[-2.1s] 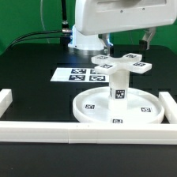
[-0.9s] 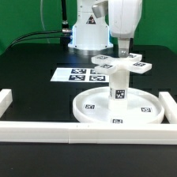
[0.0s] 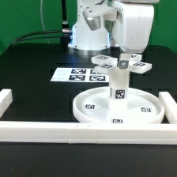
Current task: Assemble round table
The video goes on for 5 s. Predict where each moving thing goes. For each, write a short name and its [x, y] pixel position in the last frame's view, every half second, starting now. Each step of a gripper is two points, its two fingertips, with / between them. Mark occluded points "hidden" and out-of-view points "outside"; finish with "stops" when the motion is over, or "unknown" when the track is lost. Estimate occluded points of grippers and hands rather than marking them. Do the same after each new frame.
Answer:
white cross-shaped table base: [121, 64] [121, 64] [118, 64] [116, 63] [115, 63] [116, 63] [119, 64] [121, 64] stops
white cylindrical table leg: [119, 90] [119, 90] [117, 90] [115, 90] [114, 89] [115, 89] [117, 89] [119, 90] stops
white round tabletop: [118, 108] [118, 108] [116, 108] [114, 108] [114, 107] [115, 107] [117, 107] [118, 108] stops
gripper: [122, 66]/[114, 55] [121, 71]/[115, 59] [118, 71]/[114, 63] [114, 71]/[113, 63] [107, 69]/[121, 64] [106, 68]/[124, 65] [107, 66]/[128, 67] [112, 65]/[133, 69] [114, 66]/[129, 70] [112, 60]/[137, 65] [110, 55]/[141, 57]

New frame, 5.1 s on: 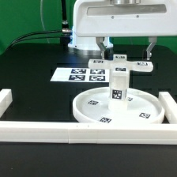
gripper: [110, 57]/[142, 58] [112, 60]/[142, 57] [113, 62]/[134, 56] [115, 63]/[125, 55] [125, 65]/[117, 56] [127, 64]/[110, 55] [136, 63]/[111, 53] [133, 68]/[110, 58] [131, 70]/[109, 59] [126, 68]/[113, 61] [125, 68]/[112, 61]

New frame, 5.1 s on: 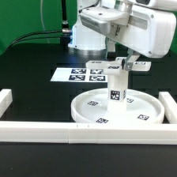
white cross-shaped table base: [118, 66] [117, 66] [116, 67] [114, 67] [113, 67] [113, 67] [112, 67] [114, 67] stops
white cylindrical table leg: [118, 92] [116, 92] [115, 92] [113, 92] [111, 92] [111, 92] [110, 92] [112, 92] stops
white round tabletop: [118, 110] [116, 110] [114, 110] [112, 110] [111, 110] [111, 110] [110, 110] [112, 110] stops
gripper: [124, 68]/[112, 61] [115, 67]/[115, 61] [111, 65]/[119, 62] [104, 64]/[118, 62] [106, 63]/[122, 63] [109, 62]/[123, 64] [114, 62]/[123, 65] [119, 62]/[124, 65] [118, 52]/[138, 58] [111, 55]/[141, 58] [105, 59]/[138, 58]

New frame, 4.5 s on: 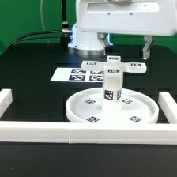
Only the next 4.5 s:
gripper: [111, 55]/[141, 58] [105, 59]/[138, 58] [105, 62]/[133, 56] [105, 65]/[128, 57] [100, 70]/[122, 62] [100, 73]/[122, 65] [103, 72]/[119, 67] [102, 70]/[123, 68] [102, 69]/[124, 70] [107, 68]/[125, 71]

